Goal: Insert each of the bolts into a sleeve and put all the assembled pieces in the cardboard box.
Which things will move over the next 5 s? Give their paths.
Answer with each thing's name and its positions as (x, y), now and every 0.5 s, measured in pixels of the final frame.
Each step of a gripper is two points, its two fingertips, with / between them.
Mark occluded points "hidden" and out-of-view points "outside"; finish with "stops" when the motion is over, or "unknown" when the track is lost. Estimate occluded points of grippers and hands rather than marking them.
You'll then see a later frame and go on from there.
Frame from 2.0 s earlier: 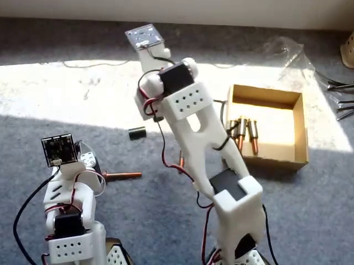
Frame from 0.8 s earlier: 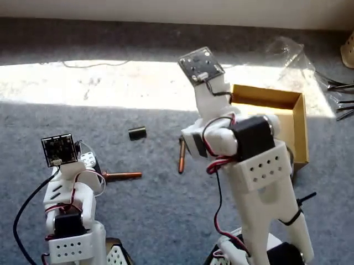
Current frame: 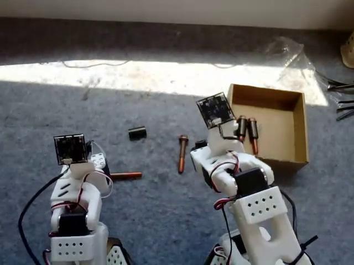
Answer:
black cylindrical sleeve: (201, 146) (201, 147) (201, 149) (201, 151) stops
left gripper: (89, 141)/(92, 141) (101, 150)/(104, 150) (112, 158)/(115, 158) (107, 162)/(110, 162) (90, 163)/(93, 163) (87, 162)/(93, 162) (108, 167)/(118, 168) (108, 170)/(128, 170) (110, 181)/(132, 172) (111, 187)/(128, 171) (108, 185)/(122, 169)
right gripper: (195, 149)/(207, 144) (195, 151)/(207, 146) (195, 152)/(207, 147) (195, 155)/(207, 149) stops

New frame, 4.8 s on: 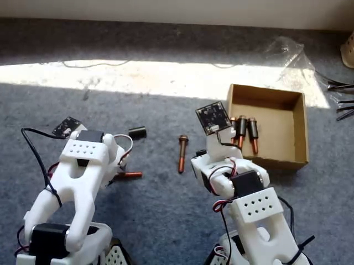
copper-coloured bolt: (122, 176) (122, 176) (120, 175) (116, 183) (117, 179) (117, 179) (116, 180) (116, 180) (112, 172) (107, 164) (114, 142)
black cylindrical sleeve: (201, 154) (201, 154) (201, 154) (201, 154) (201, 154) (201, 154) (201, 154) (201, 154) (202, 153) (203, 152) (189, 149)
left gripper: (108, 185)/(123, 168) (109, 185)/(122, 170) (106, 182)/(116, 170) (105, 182)/(112, 174) (106, 177)/(113, 169) (105, 176)/(113, 169) (105, 176)/(113, 169) (105, 175)/(113, 168) (104, 164)/(113, 161) (103, 153)/(113, 154) (111, 131)/(121, 132)
right gripper: (195, 157)/(207, 152) (195, 157)/(207, 152) (195, 157)/(207, 152) (195, 157)/(207, 152) (195, 157)/(207, 152) (195, 157)/(207, 152) (195, 157)/(207, 152) (195, 157)/(207, 152) (196, 156)/(208, 151) (196, 155)/(209, 150) (181, 151)/(194, 145)

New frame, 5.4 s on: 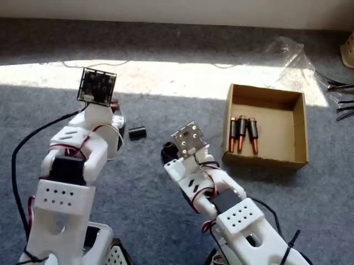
copper-coloured bolt: (113, 114) (106, 103) (116, 99) (126, 93) (137, 93) (150, 107) (164, 117) (162, 116) (157, 114) (158, 116) (160, 117)
black cylindrical sleeve: (170, 149) (162, 154) (162, 154) (166, 146) (168, 143) stops
left gripper: (108, 105)/(119, 107) (101, 98)/(113, 99) (111, 94)/(124, 96) (120, 88)/(134, 90) (130, 87)/(145, 89) (142, 103)/(158, 105) (156, 112)/(172, 115) (154, 112)/(170, 115) (149, 110)/(165, 112) (150, 112)/(166, 114) (152, 114)/(167, 115)
right gripper: (163, 151)/(175, 144) (154, 157)/(166, 149) (154, 157)/(166, 149) (158, 147)/(170, 140) (160, 142)/(172, 135) stops

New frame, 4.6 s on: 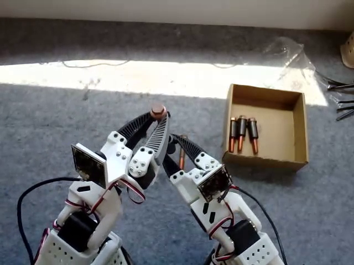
copper-coloured bolt: (159, 116) (160, 117) (160, 118) (161, 126) (162, 133) (164, 139) (165, 141) (171, 142) (184, 140) (197, 137) (230, 136)
black cylindrical sleeve: (169, 143) (169, 143) (169, 143) (168, 144) (167, 145) (166, 146) (166, 145) (171, 143) (184, 140) (197, 136) (230, 135)
left gripper: (152, 113)/(167, 115) (152, 114)/(168, 115) (153, 115)/(168, 116) (153, 123)/(169, 124) (154, 130)/(169, 132) (156, 133)/(172, 136) (158, 130)/(176, 137) (148, 128)/(165, 135) (120, 122)/(131, 125) (93, 116)/(97, 116) (92, 122)/(95, 122)
right gripper: (160, 142)/(173, 135) (160, 142)/(173, 135) (160, 142)/(173, 135) (159, 144)/(172, 136) (159, 145)/(172, 137) (158, 145)/(172, 138) (158, 145)/(172, 137) (163, 142)/(177, 135) (176, 137)/(190, 130) (189, 131)/(203, 126) (222, 130)/(236, 128)

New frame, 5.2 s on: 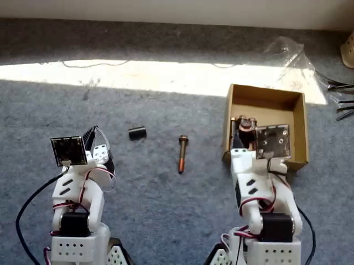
copper-coloured bolt: (245, 136) (251, 136) (257, 135) (263, 135) (265, 134) hidden (264, 134) stops
black cylindrical sleeve: (245, 135) hidden hidden hidden hidden hidden (264, 129) stops
left gripper: (94, 126)/(97, 126) (94, 127)/(97, 127) (94, 127)/(97, 127) (95, 127)/(97, 127) (95, 127)/(97, 127) (95, 127)/(97, 127) (84, 128)/(87, 128) (84, 128)/(87, 128) (65, 131)/(69, 130) (60, 132)/(64, 131) (60, 132)/(64, 131)
right gripper: (237, 131)/(252, 130) (244, 130)/(257, 130) (251, 130)/(263, 130) (258, 129)/(269, 130) (258, 129)/(272, 130) (257, 126)/(272, 126) (201, 125)/(214, 116) (163, 119)/(175, 108) (137, 124)/(142, 109) (137, 139)/(138, 122) (138, 141)/(136, 125)

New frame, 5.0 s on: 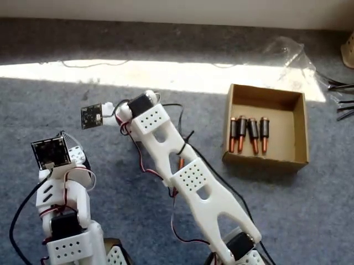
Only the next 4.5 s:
right gripper: (138, 141)/(136, 125) (138, 140)/(136, 126) (138, 139)/(136, 127) (138, 138)/(137, 127) (137, 137)/(138, 126) (149, 118)/(157, 110) (159, 101)/(169, 95) (179, 101)/(190, 96) (192, 118)/(202, 113) (201, 137)/(212, 134)

